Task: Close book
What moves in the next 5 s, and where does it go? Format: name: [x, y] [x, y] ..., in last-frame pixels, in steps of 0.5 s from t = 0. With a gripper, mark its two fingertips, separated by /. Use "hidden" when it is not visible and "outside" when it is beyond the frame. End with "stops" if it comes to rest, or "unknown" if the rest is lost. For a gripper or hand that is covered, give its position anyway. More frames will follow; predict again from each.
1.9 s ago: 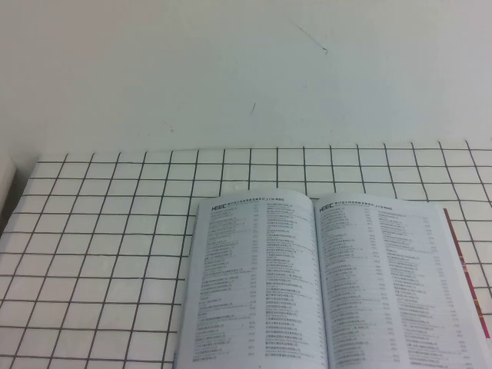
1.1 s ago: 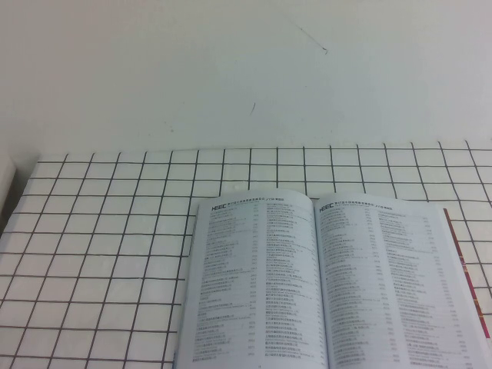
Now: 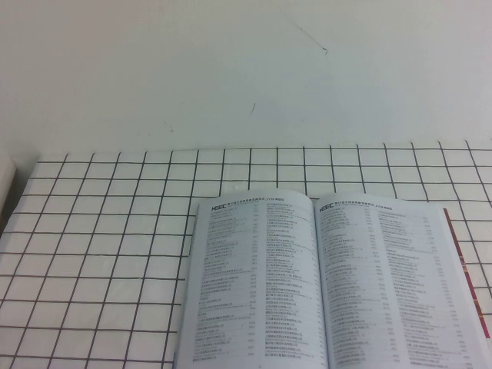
left gripper: outside outside outside outside outside outside outside outside [45, 321]/[47, 349] [143, 299]/[145, 313] [182, 324]/[182, 335]
right gripper: outside outside outside outside outside outside outside outside [448, 277]/[452, 293] [377, 270]/[382, 284] [352, 289]/[358, 300]

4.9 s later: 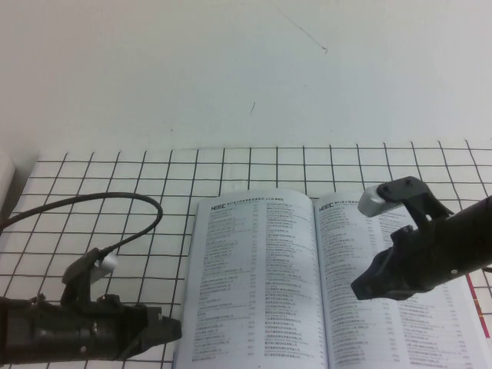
HEEC catalogue book: [328, 285] [330, 284] [329, 281] [342, 272] [369, 275] [392, 279] [399, 284] [403, 288] stops
left gripper: [180, 324]/[181, 334] [188, 325]/[188, 335] [186, 316]/[185, 327] [258, 283]/[258, 297] [316, 235]/[315, 250] [364, 196]/[361, 213] outside outside [23, 334]/[26, 349] [42, 347]/[45, 361] outside
right gripper: [352, 286]/[357, 298] [353, 301]/[358, 312] [353, 303]/[358, 314] [352, 303]/[358, 314] [359, 302]/[365, 313] [364, 301]/[370, 311] outside outside outside outside outside

